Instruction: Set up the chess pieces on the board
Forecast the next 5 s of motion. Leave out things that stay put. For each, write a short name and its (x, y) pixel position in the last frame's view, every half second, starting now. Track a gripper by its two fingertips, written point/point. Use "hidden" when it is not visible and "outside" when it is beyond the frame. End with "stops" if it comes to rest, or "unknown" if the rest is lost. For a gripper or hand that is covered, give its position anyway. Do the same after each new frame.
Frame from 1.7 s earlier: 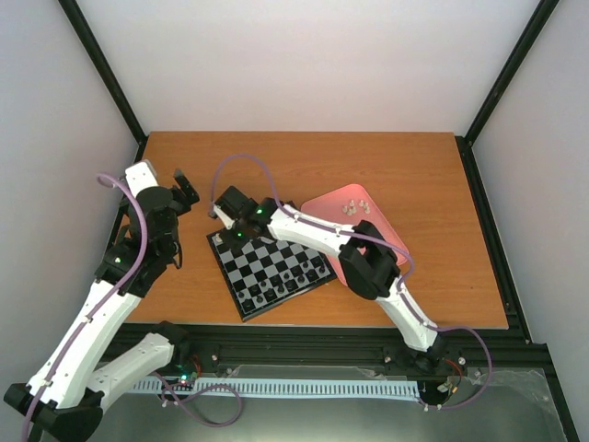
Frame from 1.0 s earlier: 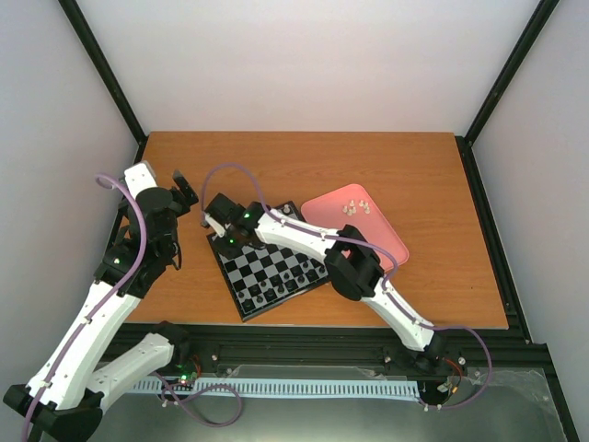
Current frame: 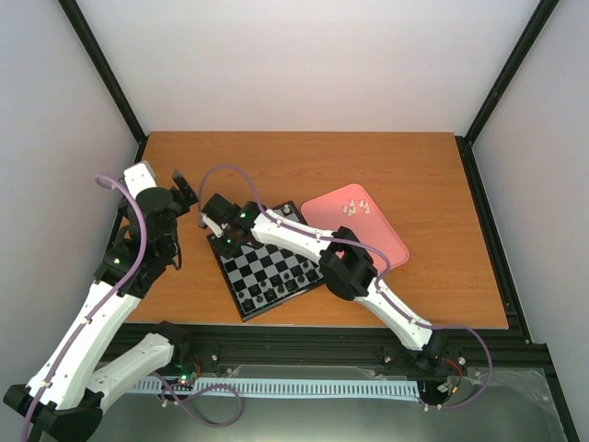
robot's left gripper: (138, 190)/(177, 172) (138, 190)/(177, 172) (138, 190)/(177, 172) (138, 190)/(177, 172) (140, 190)/(179, 172) (152, 189)/(191, 174) stops
robot's right gripper: (222, 249)/(224, 247) (222, 251)/(226, 247) (221, 253)/(226, 247) (220, 248)/(227, 240) (259, 225)/(270, 216) (340, 208)/(352, 205) (341, 206)/(350, 204) (339, 211)/(348, 209) (342, 210)/(343, 210) (334, 197)/(341, 195) (339, 204)/(347, 203)

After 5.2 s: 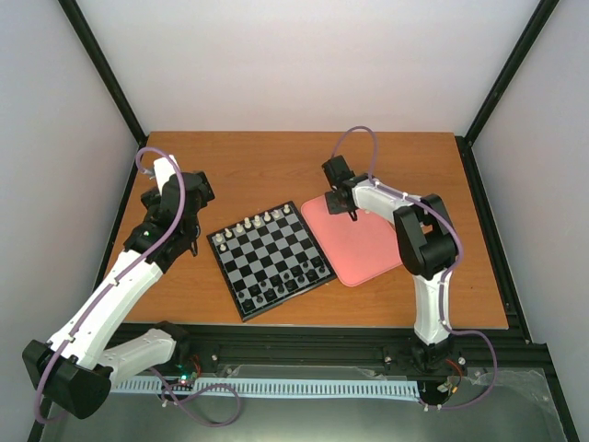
robot's right gripper: (339, 204)/(347, 203) (341, 206)/(346, 205) (341, 205)/(343, 204) (294, 204)/(296, 203) (241, 233)/(243, 232) (232, 241)/(233, 240) (230, 244)/(232, 242) (230, 245)/(233, 242) (230, 247)/(235, 242) (234, 235)/(245, 225) (308, 210)/(322, 205)

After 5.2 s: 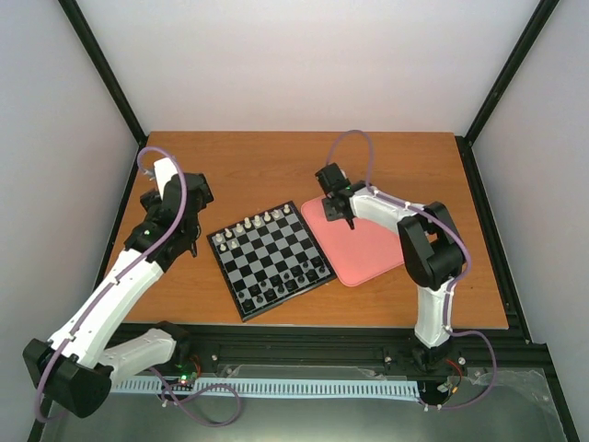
robot's right gripper: (335, 209)/(348, 206) (351, 208)/(363, 206) (348, 209)/(355, 208) (349, 212)/(353, 212) (344, 209)/(346, 209) (284, 203)/(286, 202) (246, 231)/(248, 229) (242, 236)/(244, 234) (241, 237)/(243, 235) stops

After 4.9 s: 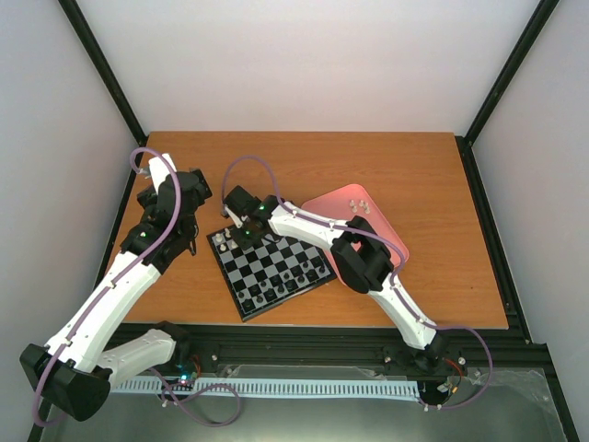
robot's right gripper: (240, 241)/(246, 236) (239, 242)/(246, 236) (236, 239)/(243, 233) (235, 244)/(242, 237) (253, 239)/(262, 230) (335, 197)/(347, 194) (345, 204)/(356, 202) (346, 201)/(354, 200) (350, 202)/(354, 201) (347, 197)/(349, 197) (278, 209)/(280, 208)

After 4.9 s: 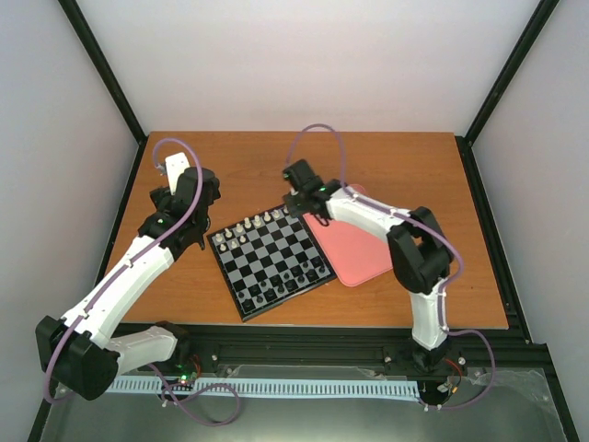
robot's right gripper: (296, 201)/(298, 200) (260, 223)/(261, 222) (250, 232)/(251, 231) (250, 234)/(252, 233) (249, 236)/(254, 232) (254, 232)/(263, 225) (298, 204)/(312, 198) (344, 201)/(358, 198) (352, 207)/(361, 206) (353, 210)/(357, 209) (350, 206)/(352, 206)

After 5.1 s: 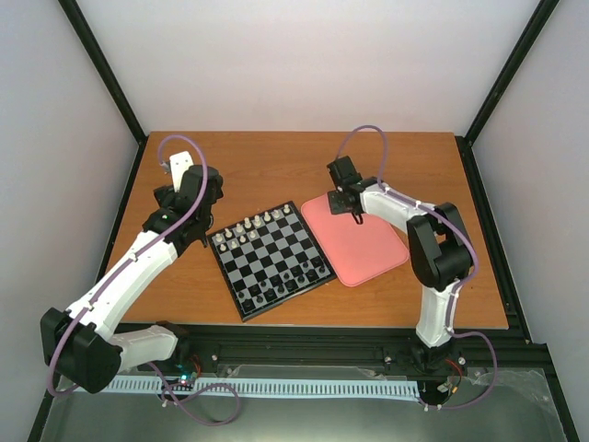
robot's right gripper: (342, 202)/(344, 202) (279, 211)/(281, 210) (264, 224)/(266, 223) (262, 230)/(263, 229) (262, 232)/(263, 231) (262, 232)/(263, 230) (262, 232)/(264, 231) (263, 233)/(266, 231) (264, 231)/(271, 225) (269, 218)/(278, 212) (340, 206)/(352, 204)

